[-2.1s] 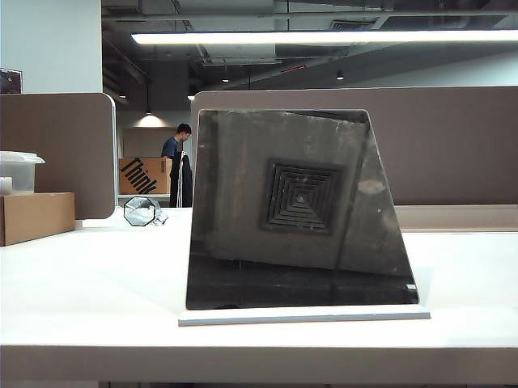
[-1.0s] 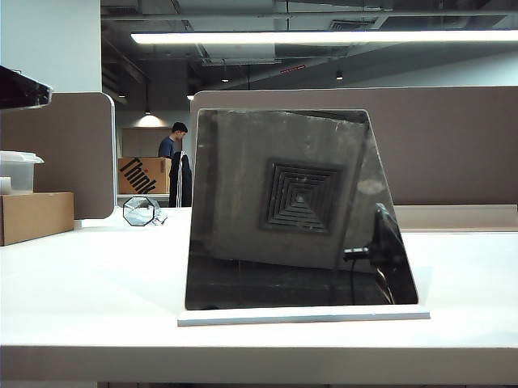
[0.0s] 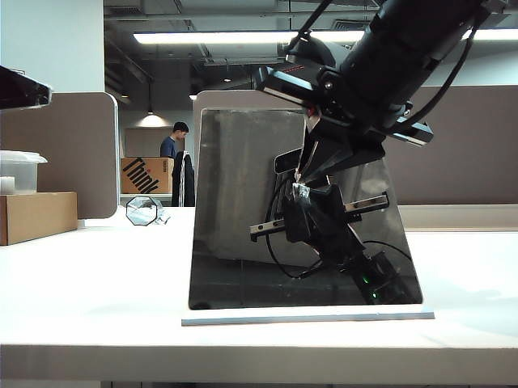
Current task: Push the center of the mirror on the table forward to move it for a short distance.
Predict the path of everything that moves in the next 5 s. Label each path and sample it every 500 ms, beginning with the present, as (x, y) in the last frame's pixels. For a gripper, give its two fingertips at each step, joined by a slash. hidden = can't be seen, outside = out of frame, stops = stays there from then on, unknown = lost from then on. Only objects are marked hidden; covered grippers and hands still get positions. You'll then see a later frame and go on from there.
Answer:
tabletop mirror with white stand: (298, 215) (292, 213) (280, 205) (282, 200) (286, 197) (287, 195) (290, 193) stops
robot's left gripper: (53, 94)/(53, 94) (48, 97)/(48, 97) (35, 103)/(35, 103) (26, 107)/(26, 107) outside outside outside outside outside outside outside
robot's right gripper: (299, 180)/(299, 180) (285, 189)/(285, 189) (270, 198)/(270, 198) (273, 193)/(273, 193) (285, 202)/(285, 202) (288, 197)/(288, 197) (294, 196)/(294, 196) (299, 197)/(299, 197) (295, 158)/(295, 158) (293, 24)/(293, 24) outside

